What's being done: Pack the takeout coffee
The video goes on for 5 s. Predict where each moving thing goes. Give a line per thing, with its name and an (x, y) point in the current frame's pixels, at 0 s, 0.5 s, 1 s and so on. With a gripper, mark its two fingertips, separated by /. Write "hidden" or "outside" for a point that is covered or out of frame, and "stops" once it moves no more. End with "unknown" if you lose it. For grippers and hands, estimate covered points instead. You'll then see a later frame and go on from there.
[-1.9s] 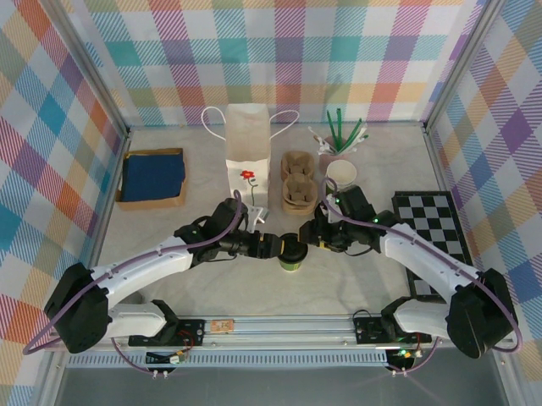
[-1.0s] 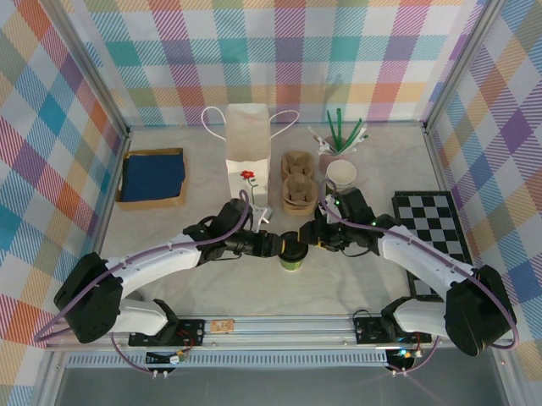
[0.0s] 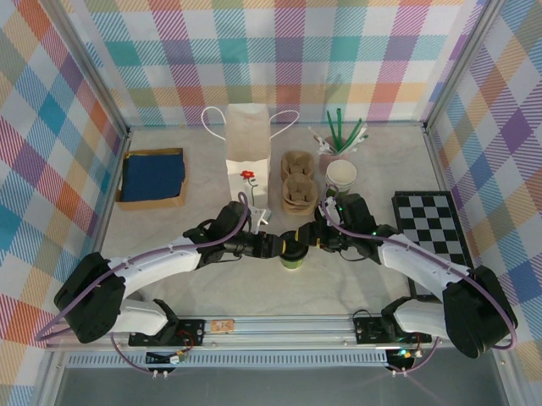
green coffee cup with black lid: (292, 250) (294, 253) (296, 253) (296, 253) (295, 252) (293, 251) (292, 250) (299, 248) (307, 246) (313, 244) (316, 245)
robot's left gripper: (275, 246)/(284, 247) (271, 245)/(283, 247) (270, 243)/(283, 244) (274, 246)/(288, 248) (278, 249)/(287, 250) (279, 248)/(288, 250) (277, 246)/(286, 247) (281, 242)/(290, 244) (289, 236)/(298, 237) (299, 233)/(308, 234) (297, 225)/(311, 227)
robot's right gripper: (296, 239)/(307, 242) (301, 240)/(315, 245) (305, 243)/(321, 247) (306, 246)/(321, 251) (304, 245)/(318, 250) (302, 246)/(313, 251) (300, 244)/(311, 248) (306, 245)/(321, 250) (311, 243)/(325, 248) (322, 242)/(337, 248) (327, 237)/(345, 242)

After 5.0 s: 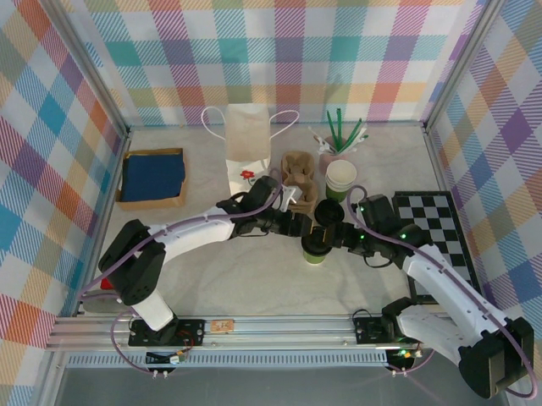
robot's left gripper: (297, 225)/(311, 228) (273, 194)/(288, 197) (225, 213)/(241, 213) (216, 213)/(232, 212) (210, 210)/(226, 208) (207, 211)/(224, 209) (204, 211)/(221, 209) stops
robot's right gripper: (327, 237)/(345, 243) (316, 198)/(337, 194) (293, 202)/(305, 188) (287, 206)/(295, 191) (287, 208)/(294, 193) (291, 199)/(298, 184) (299, 187)/(304, 170) (296, 192)/(299, 176) (288, 206)/(292, 189) (288, 206)/(291, 192) (288, 206)/(291, 197)

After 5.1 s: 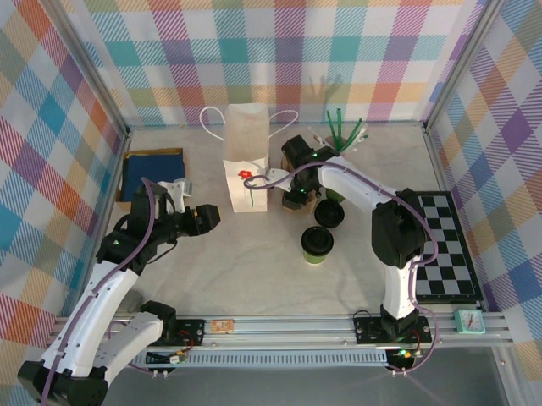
robot's right gripper: (288, 205)/(290, 197) (289, 201)/(289, 199) (290, 193)/(290, 192) (289, 191)/(290, 190) (289, 203)/(289, 201) (287, 209)/(291, 200) (292, 209)/(299, 187) (295, 186)/(298, 165) stops

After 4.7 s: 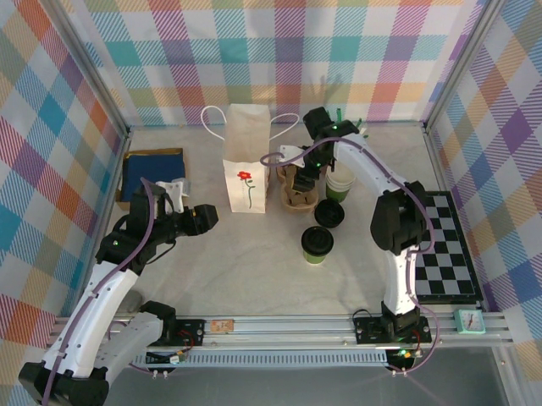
white paper bag with red flower: (246, 159) (246, 159) (246, 159) (246, 159) (246, 159) (246, 159) (246, 159) (246, 160) (243, 163) (240, 167) (223, 204)
brown pulp cup carrier: (297, 180) (297, 180) (297, 180) (298, 180) (299, 180) (303, 186) (310, 191) (311, 181) (306, 171) (296, 162) (265, 170)
robot's left gripper: (199, 213)/(216, 211) (199, 213)/(215, 211) (199, 213)/(215, 211) (199, 214)/(215, 211) (199, 214)/(215, 211) (197, 193)/(213, 190) (208, 151)/(224, 146) (215, 148)/(225, 146) (221, 149)/(222, 149) (214, 158)/(215, 158) (200, 190)/(201, 190)
robot's right gripper: (294, 187)/(295, 168) (294, 188)/(295, 170) (294, 191)/(295, 174) (294, 187)/(295, 177) (293, 186)/(293, 176) (300, 187)/(301, 175) (306, 197)/(309, 183) (301, 183)/(305, 170) (298, 183)/(302, 171) (290, 164)/(295, 152) (265, 161)/(270, 151)

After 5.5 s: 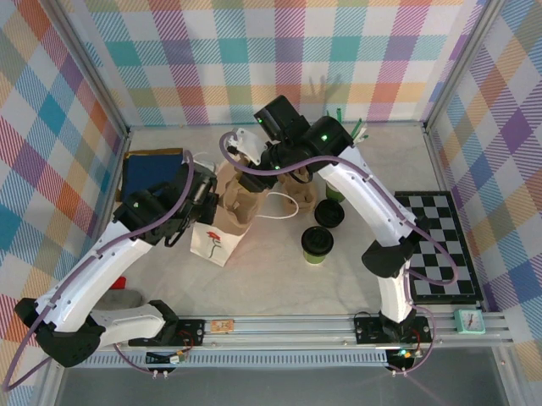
brown pulp cup carrier: (245, 194) (243, 199) (241, 204) (242, 202) (241, 203) (243, 206) (245, 209) (242, 209) (239, 206) stops
robot's left gripper: (203, 198)/(203, 198) (204, 200)/(205, 200) (206, 202)/(207, 202) (210, 203)/(210, 203) stops
robot's right gripper: (243, 182)/(248, 174) (244, 193)/(247, 186) (240, 197)/(244, 190) (238, 194)/(243, 187) (237, 198)/(241, 190) (240, 201)/(243, 195) (241, 203)/(245, 196) (236, 208)/(239, 202) (239, 202)/(242, 196) (234, 205)/(237, 199) (232, 202)/(235, 197)

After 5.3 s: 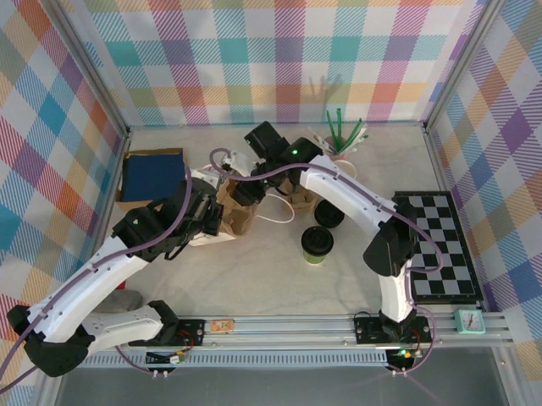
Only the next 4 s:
robot's right gripper: (236, 198)/(239, 193) (237, 193)/(240, 189) (238, 191)/(241, 187) (239, 192)/(243, 187) (236, 200)/(240, 195) (232, 208)/(236, 202) (231, 206)/(235, 200) (229, 208)/(236, 198) (228, 210)/(236, 198)

